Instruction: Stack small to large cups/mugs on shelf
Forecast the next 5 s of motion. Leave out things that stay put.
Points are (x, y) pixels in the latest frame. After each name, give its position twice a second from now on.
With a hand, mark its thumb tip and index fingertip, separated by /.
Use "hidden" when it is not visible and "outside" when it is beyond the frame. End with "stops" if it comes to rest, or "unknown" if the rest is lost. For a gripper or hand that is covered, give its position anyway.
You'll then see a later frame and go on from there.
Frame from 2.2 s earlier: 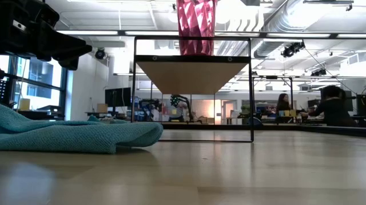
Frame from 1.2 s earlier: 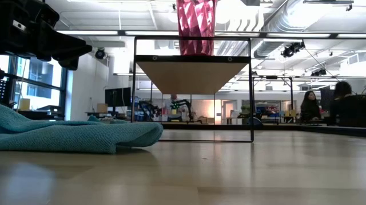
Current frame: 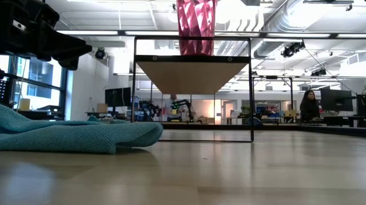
right robot hand: outside (324, 7)/(326, 0) (320, 18)/(317, 0) (309, 35)/(302, 0) (306, 44)/(298, 5) (308, 64)/(293, 28) (309, 78)/(289, 47) (305, 72)/(289, 47) (305, 71)/(285, 51) stops

